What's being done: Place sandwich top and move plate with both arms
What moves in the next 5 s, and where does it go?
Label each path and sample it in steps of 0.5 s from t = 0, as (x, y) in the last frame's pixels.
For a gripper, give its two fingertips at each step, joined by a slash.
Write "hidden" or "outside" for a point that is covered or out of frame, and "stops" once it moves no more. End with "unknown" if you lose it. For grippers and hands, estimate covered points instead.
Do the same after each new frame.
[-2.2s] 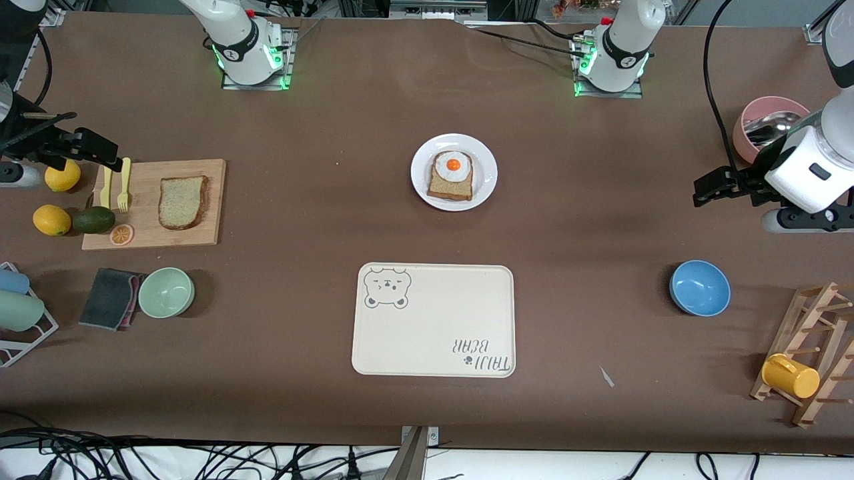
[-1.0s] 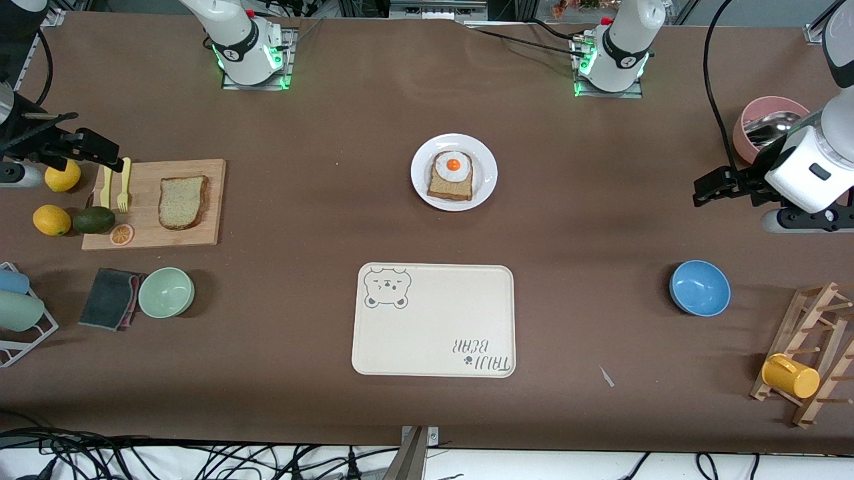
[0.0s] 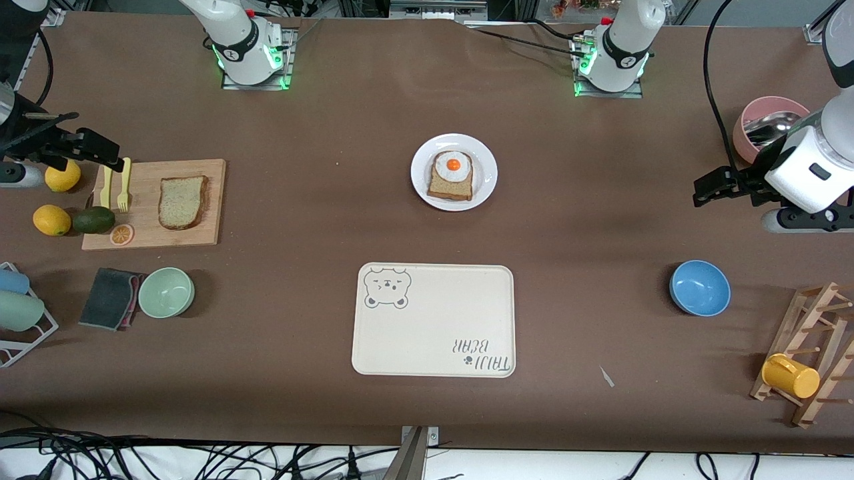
robot's right gripper: (67, 166)/(119, 167) (72, 166)/(124, 167) (96, 178)/(144, 178) (132, 195)/(181, 192) (154, 197)/(197, 195) (170, 194)/(197, 193) (182, 203)/(205, 201) (192, 202)/(196, 202) (189, 211)/(191, 211) (234, 215)/(236, 214) (332, 195)/(334, 195)

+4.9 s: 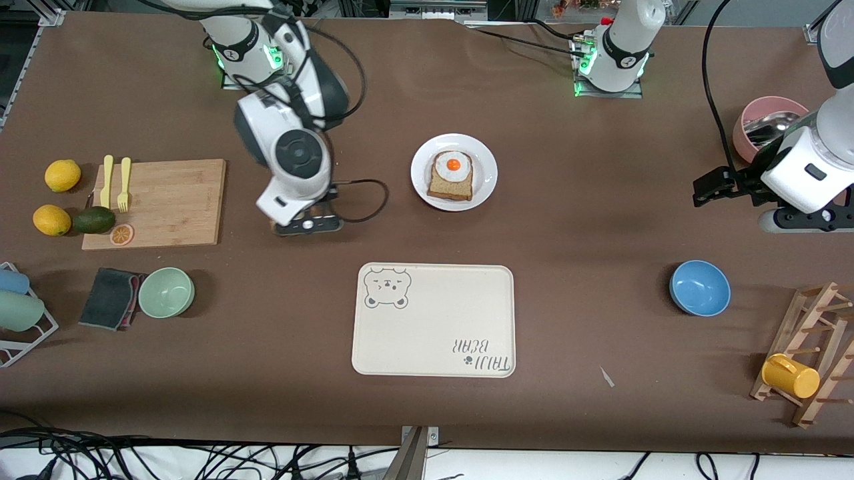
plain bread slice: hidden (377, 190) (436, 174) (447, 172) stops
robot's left gripper: (696, 201)/(750, 200) (698, 201)/(752, 200) (698, 201)/(752, 200) (698, 201)/(752, 200) (699, 201)/(753, 200) (700, 201)/(754, 200) (700, 202)/(754, 200) (697, 220)/(750, 218) (685, 225)/(736, 223) (673, 221)/(720, 220) (654, 224)/(698, 223)
robot's right gripper: (303, 202)/(305, 202) (391, 178)/(394, 178) (452, 166)/(454, 167) (458, 168)/(468, 169) (433, 174)/(470, 177) (349, 195)/(390, 191) (229, 210)/(276, 201) (134, 207)/(182, 198) (110, 185)/(158, 173) (112, 164)/(162, 159) (87, 156)/(138, 154)

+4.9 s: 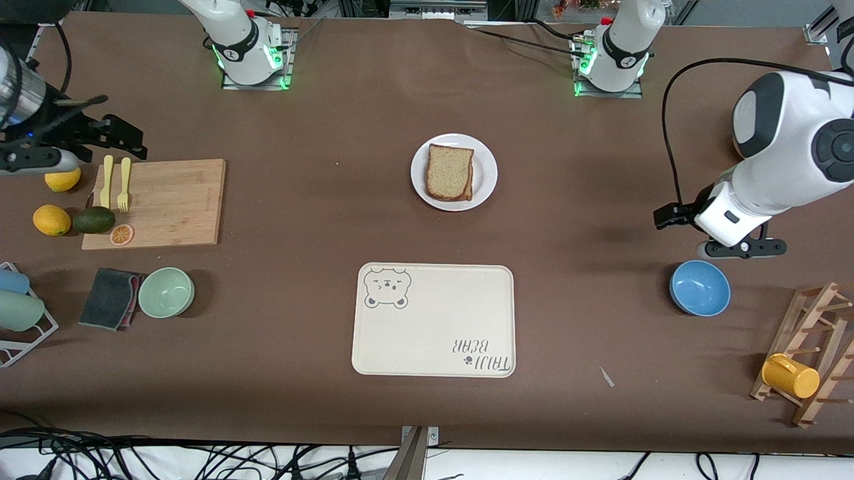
robot's left gripper: (658, 224)/(702, 223) (624, 227)/(664, 228) (575, 222)/(609, 221) (538, 209)/(567, 208) (521, 201)/(543, 204) (512, 191)/(529, 200) (505, 179)/(520, 190) (489, 167)/(504, 178) (487, 166)/(501, 176) (481, 165)/(493, 173) (482, 167)/(490, 171)

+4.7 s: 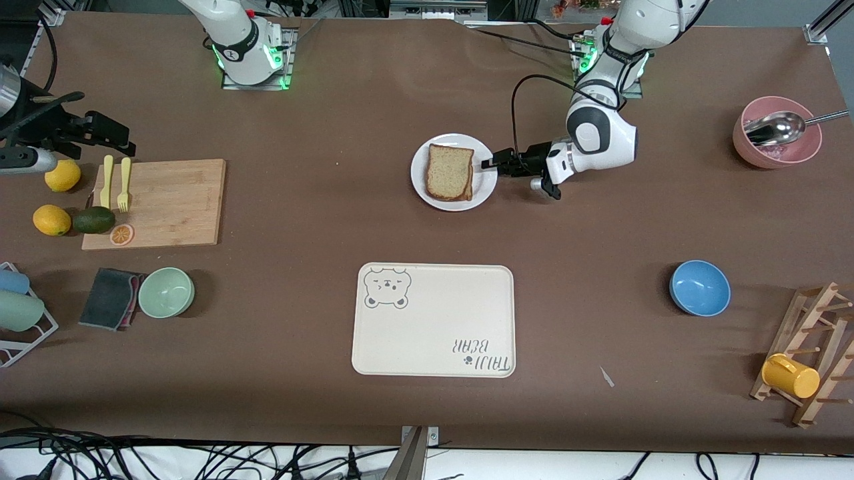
plain bread slice: (450, 172) (450, 172) (450, 172) (450, 172) (449, 172) (447, 172) (446, 173) (444, 177) (444, 182) (441, 210) (435, 248)
white round plate: (454, 172) (454, 172) (454, 172) (454, 172) (453, 172) (452, 172) (451, 173) (450, 176) (450, 181) (446, 207) (441, 245)
bread slice with fried egg: (451, 176) (451, 176) (451, 176) (451, 176) (451, 176) (449, 176) (448, 177) (447, 180) (447, 185) (445, 212) (439, 250)
robot's left gripper: (481, 166)/(491, 172) (483, 167)/(491, 172) (485, 169)/(490, 172) (484, 168)/(489, 171) (484, 168)/(486, 170) (484, 168)/(484, 169) (483, 168)/(484, 169) (481, 170)/(482, 171) (482, 174)/(482, 174) (480, 198)/(480, 199) (472, 230)/(472, 230)

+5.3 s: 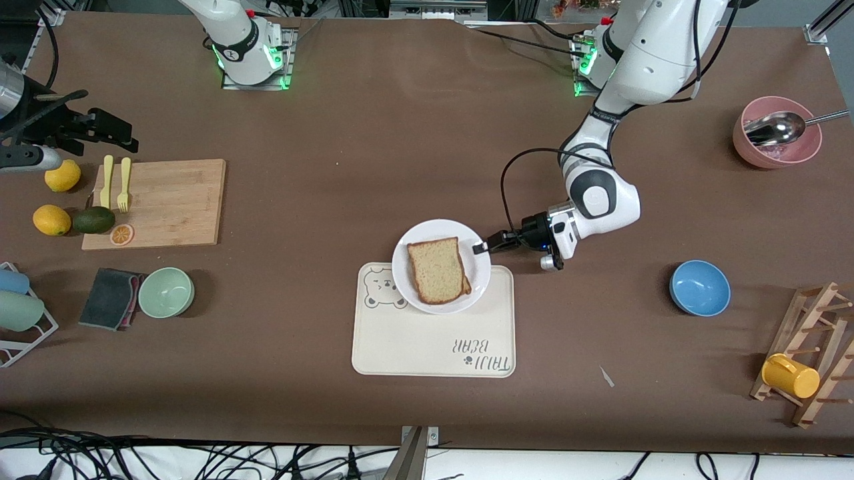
plain bread slice: (435, 271) (434, 296) (435, 316) (438, 319) (447, 323) stops
white round plate: (442, 267) (439, 291) (441, 311) (444, 313) (451, 317) stops
bread slice with fried egg: (439, 272) (438, 297) (439, 317) (442, 320) (451, 324) stops
robot's left gripper: (473, 251)/(473, 252) (471, 274)/(471, 274) (471, 290)/(471, 290) (473, 293)/(474, 293) (480, 297)/(480, 297) (476, 298)/(484, 296) (486, 291)/(499, 292) (514, 266)/(534, 273) (558, 230)/(587, 242) (606, 187)/(647, 198) (669, 172)/(718, 180)

